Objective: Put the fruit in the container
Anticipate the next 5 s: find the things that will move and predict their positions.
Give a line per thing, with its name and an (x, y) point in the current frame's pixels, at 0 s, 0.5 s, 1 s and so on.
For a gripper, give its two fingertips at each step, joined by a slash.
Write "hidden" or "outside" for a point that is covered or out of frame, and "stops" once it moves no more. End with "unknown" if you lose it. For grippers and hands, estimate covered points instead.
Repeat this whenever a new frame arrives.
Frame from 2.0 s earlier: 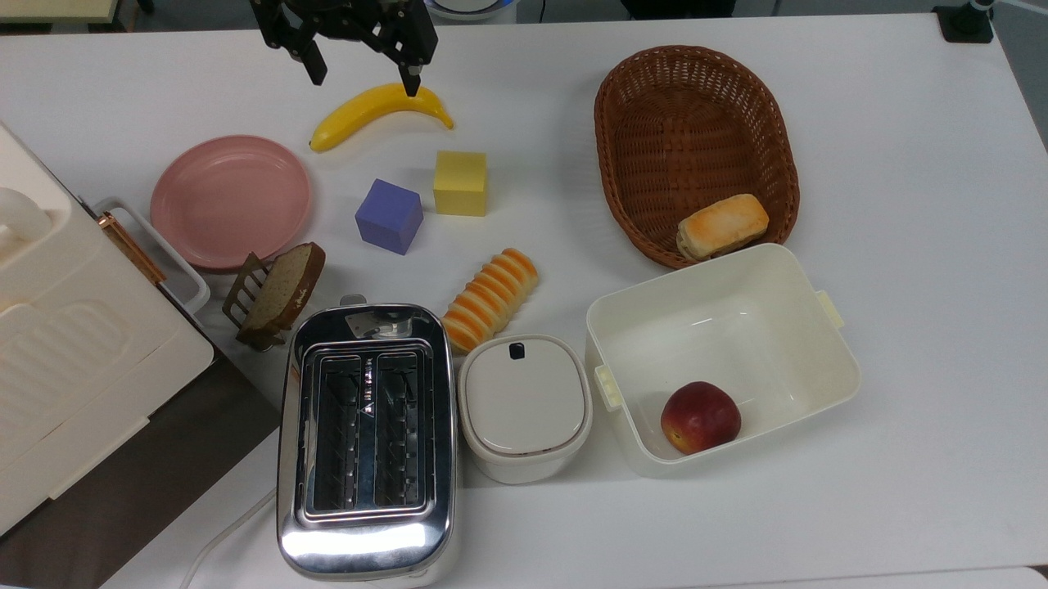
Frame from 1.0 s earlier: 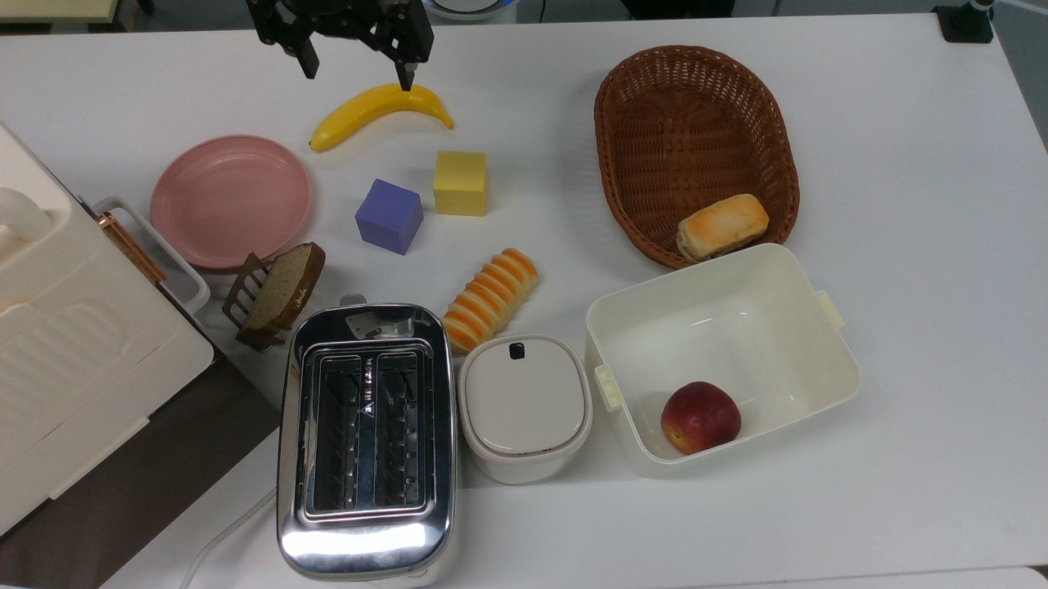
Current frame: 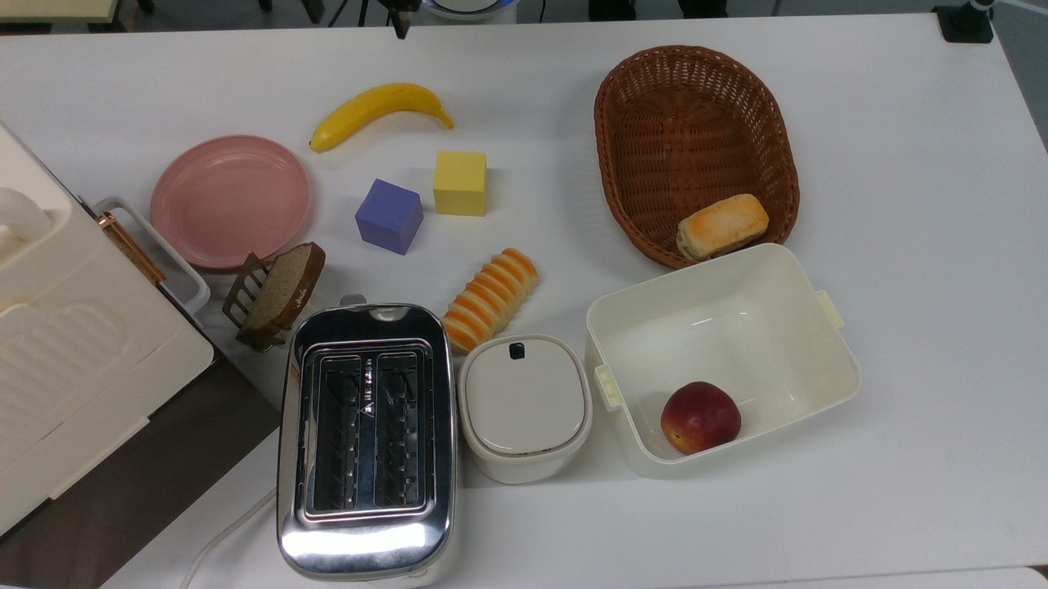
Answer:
gripper: (324, 19)/(402, 34) (336, 39)/(404, 57) (328, 28)/(382, 61) (296, 20)/(343, 58) (296, 51)/(346, 88) (304, 73)/(356, 105) (330, 66)/(383, 95) (333, 75)/(385, 103) (335, 85)/(386, 112) (336, 90)/(388, 117) (352, 103)/(376, 115)

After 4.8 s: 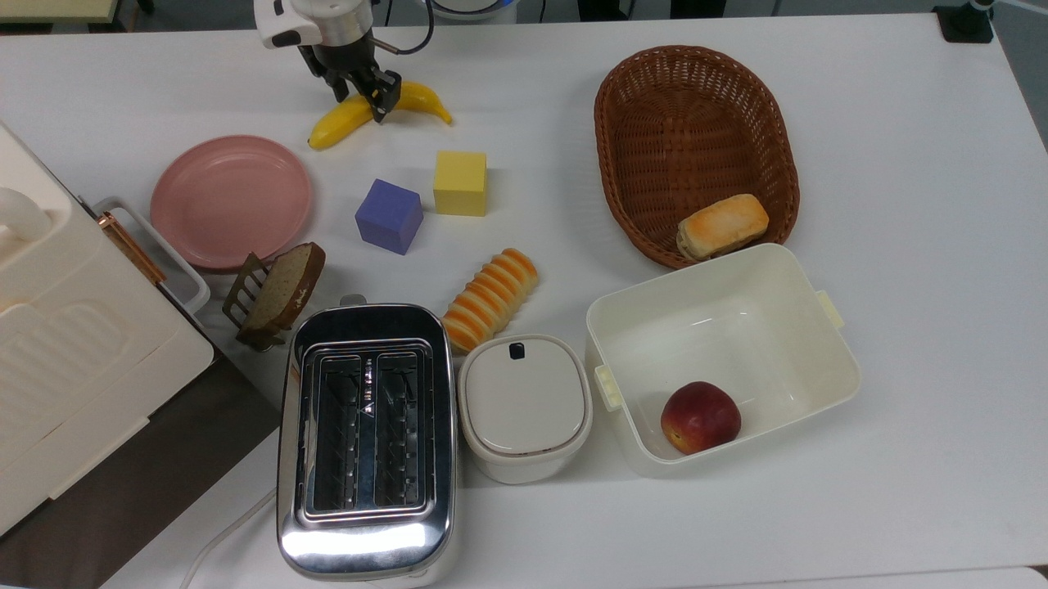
yellow banana: (377, 106) (378, 97) (367, 46) (407, 29) (521, 114) (601, 235) (637, 294) (683, 306) (688, 340) (678, 358) (678, 358)
gripper: (344, 97)/(382, 117) (355, 105)/(373, 114) (322, 81)/(342, 92) (375, 37)/(402, 46) (481, 132)/(510, 141) (574, 259)/(604, 268) (594, 313)/(623, 323) (648, 322)/(678, 330) (667, 338)/(704, 346) (643, 324)/(729, 344) (569, 199)/(658, 223)

